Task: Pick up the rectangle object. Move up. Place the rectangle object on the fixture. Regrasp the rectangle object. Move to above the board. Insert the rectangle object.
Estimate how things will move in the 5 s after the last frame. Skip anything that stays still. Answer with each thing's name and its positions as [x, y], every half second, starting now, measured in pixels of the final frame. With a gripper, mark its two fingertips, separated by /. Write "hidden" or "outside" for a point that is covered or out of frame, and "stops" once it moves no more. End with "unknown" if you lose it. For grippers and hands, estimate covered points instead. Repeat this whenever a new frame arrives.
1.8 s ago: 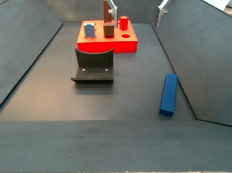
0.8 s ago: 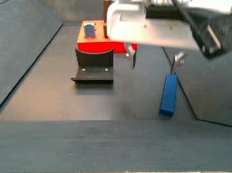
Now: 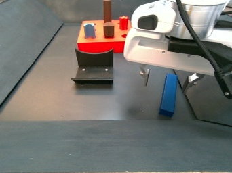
blue rectangular block: [169, 95] [169, 95] [169, 95] [169, 95] [169, 95] [169, 95] [169, 95] [168, 94] [168, 93] [169, 92] [170, 85]
gripper: [148, 84]/[181, 90] [149, 87]/[182, 93] [152, 97]/[185, 104] [149, 99]/[181, 106] [148, 98]/[180, 105] [147, 96]/[177, 103] [150, 98]/[181, 105] [160, 100]/[173, 103] [160, 98]/[173, 101] [160, 98]/[173, 100] [161, 90]/[175, 93]

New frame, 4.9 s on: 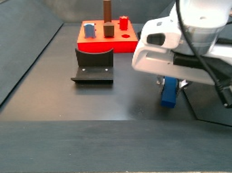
blue rectangular block: [170, 87] [172, 80] [174, 73] [176, 66] [180, 57] [186, 43] [170, 30] [149, 21] [132, 17] [121, 16] [113, 16]
gripper: [161, 92]/[175, 95] [162, 86]/[177, 89] [164, 79]/[179, 82] [166, 72]/[182, 76] [169, 63]/[186, 66] [174, 49]/[192, 52] [158, 33]/[175, 35] [137, 23]/[153, 26] [122, 20]/[137, 22] [112, 22]/[127, 23] [104, 22]/[119, 22]

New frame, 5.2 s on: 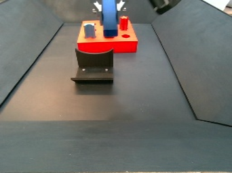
blue rectangular block: [110, 16] [104, 24] [99, 32] [95, 39] hidden hidden [94, 55] stops
gripper: [102, 22]/[117, 22] [92, 22]/[107, 21] [86, 24]/[101, 24] [89, 47]/[102, 47] [88, 64]/[100, 64] [80, 65]/[106, 65] [76, 51]/[105, 51] [73, 32]/[103, 32] [71, 2]/[102, 0] outside outside

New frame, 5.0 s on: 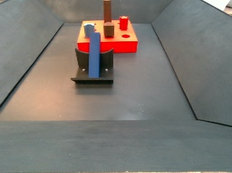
blue rectangular block: [94, 55] [94, 55] [94, 55] [94, 55] [94, 55] [94, 55] [94, 54] [93, 49] [86, 30] [79, 10] hidden
gripper: outside outside outside outside [76, 3]/[107, 1] [80, 27]/[108, 25] [82, 44]/[107, 42] [86, 37]/[98, 36] [80, 17]/[94, 17] outside outside

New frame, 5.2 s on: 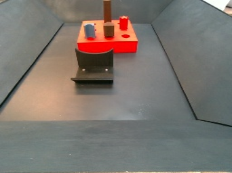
blue rectangular block: hidden hidden hidden hidden hidden hidden [101, 0] [95, 0] [91, 1] [89, 2] [90, 6]

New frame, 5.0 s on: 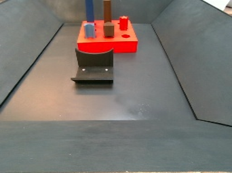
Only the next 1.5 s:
blue rectangular block: [90, 6] [91, 8] [91, 9] [91, 14]
gripper: outside outside outside [86, 6]/[94, 6]

